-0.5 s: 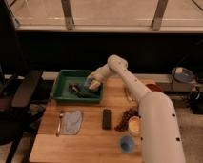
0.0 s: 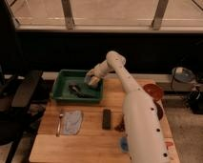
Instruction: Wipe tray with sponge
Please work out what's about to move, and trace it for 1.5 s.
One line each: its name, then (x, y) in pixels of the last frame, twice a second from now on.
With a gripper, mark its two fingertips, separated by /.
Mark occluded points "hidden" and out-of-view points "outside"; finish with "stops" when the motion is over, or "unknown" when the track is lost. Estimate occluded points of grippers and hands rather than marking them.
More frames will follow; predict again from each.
blue sponge: (89, 80) (84, 84) (90, 85) (88, 81)
robot gripper: (87, 77)/(89, 85) (82, 81)/(85, 89) (88, 82)/(91, 91) (86, 78)/(89, 86)

